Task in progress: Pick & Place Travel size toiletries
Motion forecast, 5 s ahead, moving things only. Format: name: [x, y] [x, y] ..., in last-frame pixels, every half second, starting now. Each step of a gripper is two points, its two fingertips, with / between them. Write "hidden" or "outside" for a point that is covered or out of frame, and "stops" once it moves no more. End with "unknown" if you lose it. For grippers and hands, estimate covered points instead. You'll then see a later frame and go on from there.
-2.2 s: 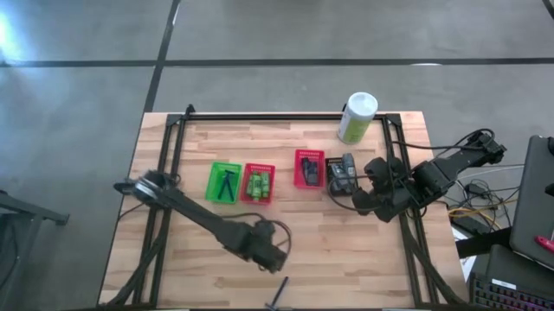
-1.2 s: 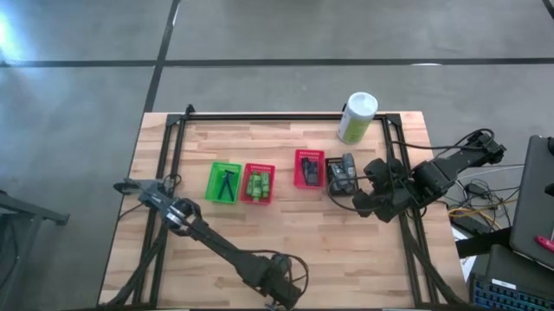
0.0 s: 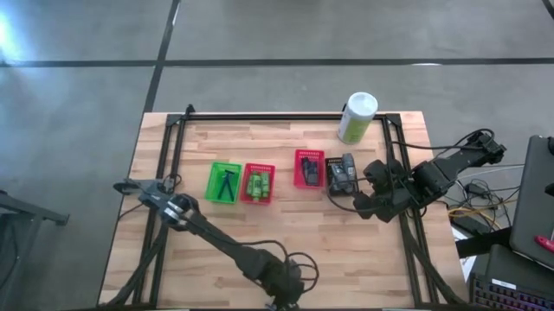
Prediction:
dark blue disposable razor: [278, 295] [278, 295] [273, 293] [268, 291] [264, 289] hidden hidden hidden hidden hidden hidden
robot's left gripper: [281, 291]/[287, 302] [284, 279]/[290, 286] [276, 277]/[286, 287] [264, 268]/[273, 279] [261, 256]/[267, 268] [261, 277]/[269, 287] [265, 279]/[272, 290] [273, 280]/[262, 286] [275, 287]/[264, 293] [272, 281]/[265, 284] [269, 283]/[267, 283]

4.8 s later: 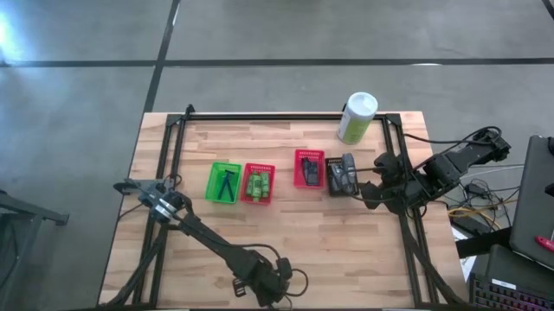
robot's left gripper: [269, 283]/[266, 284] [266, 275]/[265, 276] [257, 254]/[257, 255] [289, 224]/[297, 234] [299, 246]/[310, 257] [300, 246]/[312, 256] [297, 246]/[306, 254] [300, 247]/[301, 249] [273, 224]/[274, 226] [234, 185]/[236, 186] [223, 179]/[224, 179]

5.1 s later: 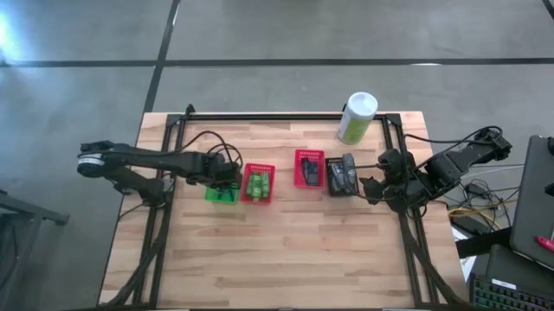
robot's left gripper: [223, 180]/[225, 180] [226, 175]/[237, 178] [258, 163]/[263, 173] [271, 169]/[266, 182] [238, 103]/[234, 114] [191, 80]/[196, 96] [111, 69]/[132, 78] [89, 63]/[112, 73] [48, 72]/[72, 69] [14, 82]/[37, 70] [32, 88]/[54, 75]
robot's right gripper: [360, 178]/[376, 165] [361, 180]/[376, 166] [366, 184]/[375, 165] [335, 192]/[332, 174] [325, 118]/[333, 105] [340, 97]/[354, 77] [354, 72]/[374, 53] [358, 66]/[377, 45] [412, 42]/[444, 27] [453, 35]/[492, 28] [464, 55]/[500, 56]

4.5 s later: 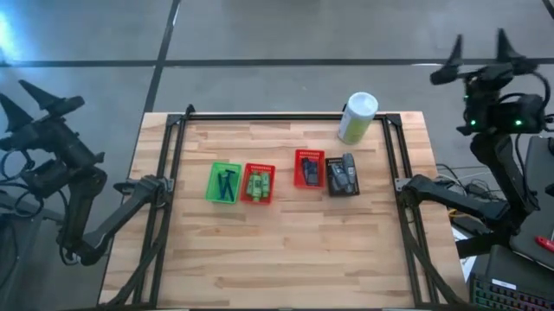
robot's left gripper: [14, 82]/[37, 70] [32, 88]/[54, 75] [56, 100]/[72, 87] [58, 98]/[75, 86] [57, 99]/[73, 86] stops
robot's right gripper: [453, 35]/[492, 28] [464, 55]/[500, 56] [455, 75]/[486, 80] [415, 110]/[438, 104] [405, 121]/[426, 117] [381, 140]/[393, 122] [369, 138]/[382, 124] [370, 134]/[382, 120] [369, 134]/[378, 122] [368, 134]/[377, 123] [383, 121]/[397, 115]

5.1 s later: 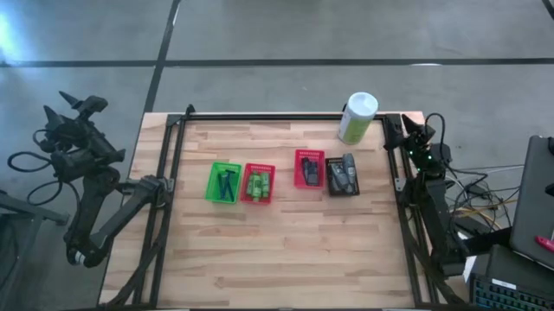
robot's left gripper: [53, 99]/[69, 86] [53, 99]/[69, 86] [53, 99]/[69, 86] [53, 99]/[69, 86] [58, 92]/[77, 82] [104, 110]/[121, 104] [137, 118]/[151, 116] [149, 119]/[163, 119] stops
robot's right gripper: [388, 118]/[402, 114] [389, 118]/[403, 114] [387, 118]/[402, 114] [387, 118]/[402, 114] [387, 118]/[402, 114] [387, 118]/[402, 114] [387, 118]/[402, 114] [387, 118]/[402, 114] [387, 118]/[402, 114] [387, 118]/[402, 114] [397, 112]/[416, 104]

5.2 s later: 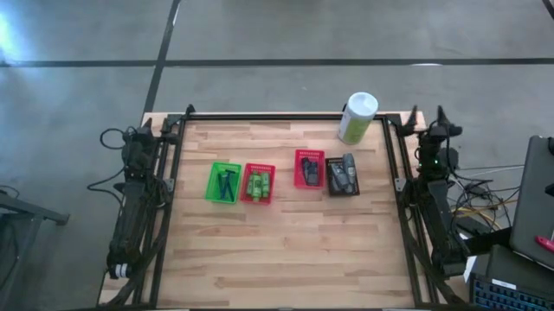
robot's right gripper: [413, 105]/[437, 103] [407, 115]/[429, 114] [407, 117]/[429, 117] [408, 114]/[431, 114] [404, 112]/[426, 110] [400, 116]/[422, 115] stops

